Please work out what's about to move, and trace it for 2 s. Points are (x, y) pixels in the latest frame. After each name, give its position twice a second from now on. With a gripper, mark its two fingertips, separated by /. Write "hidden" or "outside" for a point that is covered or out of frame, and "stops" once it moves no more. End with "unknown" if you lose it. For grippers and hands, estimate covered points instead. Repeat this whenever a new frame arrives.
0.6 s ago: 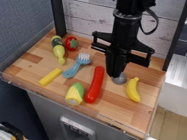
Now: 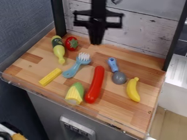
black robot gripper: (93, 44)/(98, 44) (72, 32)/(84, 30) (58, 24)/(76, 20) (61, 29)/(81, 25) (66, 39)/(85, 35)

